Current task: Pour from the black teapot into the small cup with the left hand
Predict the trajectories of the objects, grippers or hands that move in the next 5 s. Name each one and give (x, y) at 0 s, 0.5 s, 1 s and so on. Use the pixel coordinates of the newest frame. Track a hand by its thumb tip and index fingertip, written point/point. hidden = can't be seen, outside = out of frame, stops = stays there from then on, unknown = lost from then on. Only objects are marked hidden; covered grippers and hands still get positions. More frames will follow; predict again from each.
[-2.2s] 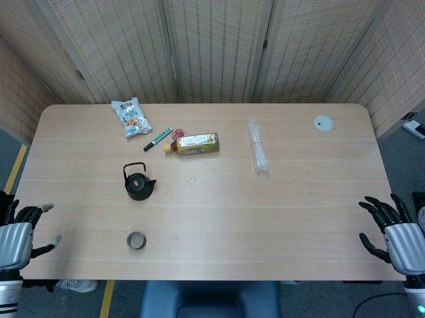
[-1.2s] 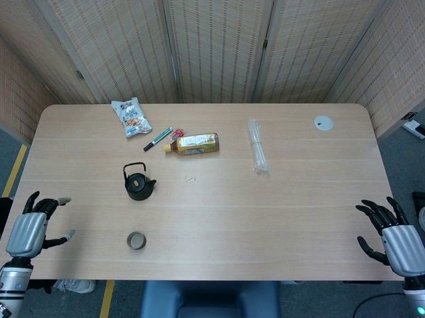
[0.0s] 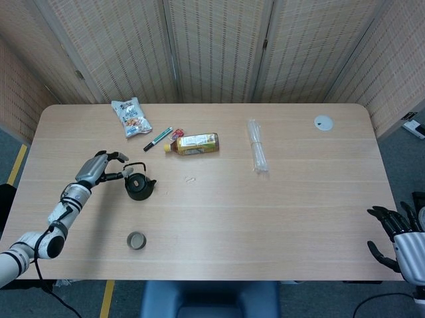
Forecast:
black teapot: (139, 184) (139, 184) (139, 184) (139, 186) (140, 190) (141, 194) (141, 194) (141, 193) (141, 193) (142, 189) (142, 187)
left robot hand: (132, 170)/(128, 160) (135, 164)/(129, 157) (142, 167)/(136, 162) (148, 169)/(144, 166) (149, 181)/(145, 176) (147, 195)/(144, 185) (137, 206)/(143, 184) (134, 215)/(141, 186) (137, 213)/(143, 184) (135, 208)/(142, 179) (133, 209)/(141, 181)

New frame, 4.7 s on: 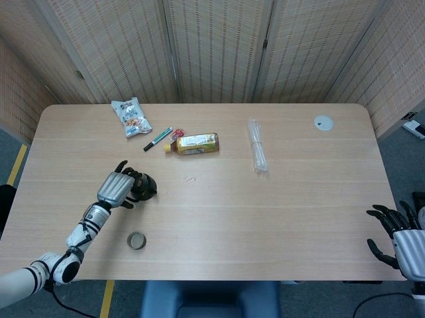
left robot hand: (136, 205)/(142, 177) (130, 211)/(140, 184) (126, 217)/(137, 193) (127, 219)/(134, 195) (128, 221)/(135, 197) (129, 222)/(135, 197) (131, 222)/(136, 198) (134, 220)/(136, 198) (137, 214)/(136, 196) (137, 209)/(139, 193) (146, 202)/(140, 190)

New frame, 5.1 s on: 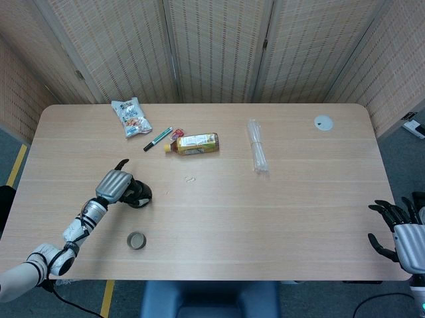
black teapot: (137, 193) (135, 192) (130, 189) (123, 190) (114, 198) (109, 202) (107, 205) (106, 214) (108, 218) (114, 220) (116, 221)
left robot hand: (148, 200)/(140, 189) (145, 193)/(136, 185) (140, 187)/(131, 182) (132, 185)/(124, 181) (122, 190)/(115, 187) (117, 195)/(110, 192) (115, 200)/(108, 197) (114, 210)/(107, 206) (116, 216)/(110, 212) (125, 221)/(117, 216) (128, 225)/(120, 219)
right robot hand: (370, 234)/(369, 206) (369, 233)/(367, 205) (369, 234)/(367, 206) (369, 235)/(368, 207) (366, 233)/(364, 205) (364, 232)/(362, 205) (365, 231)/(362, 204) (368, 227)/(366, 198) stops

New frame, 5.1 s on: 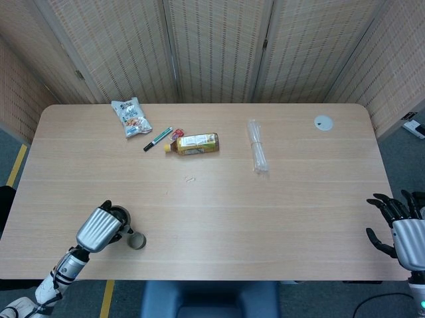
black teapot: (116, 221) (116, 222) (115, 220) (115, 220) (114, 220) (113, 220) (114, 221) (117, 224) (122, 225) (127, 211) (131, 201)
left robot hand: (128, 225)/(121, 220) (129, 229)/(121, 223) (128, 229)/(121, 222) (128, 229)/(121, 222) (127, 229)/(120, 222) (127, 229)/(119, 222) (127, 230)/(120, 223) (129, 230)/(121, 223) (129, 224)/(121, 218) (129, 202)/(122, 200) (138, 192)/(128, 190)

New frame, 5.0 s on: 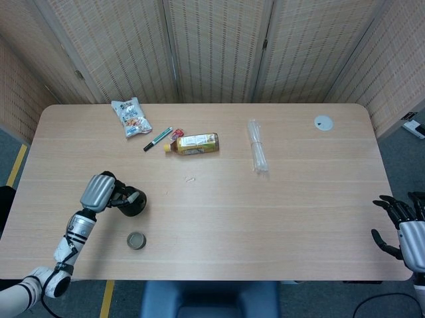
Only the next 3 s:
black teapot: (131, 201) (124, 191) (117, 189) (114, 189) stops
left robot hand: (138, 192)/(128, 190) (135, 184)/(124, 181) (128, 180)/(119, 179) (127, 182)/(118, 181) (126, 185)/(115, 179) (122, 181)/(112, 174) (92, 201)/(88, 187)
right robot hand: (373, 230)/(373, 201) (375, 230)/(375, 202) (373, 230)/(373, 202) (373, 230)/(373, 201) (373, 230)/(373, 201) (371, 231)/(369, 202) (363, 230)/(360, 202)

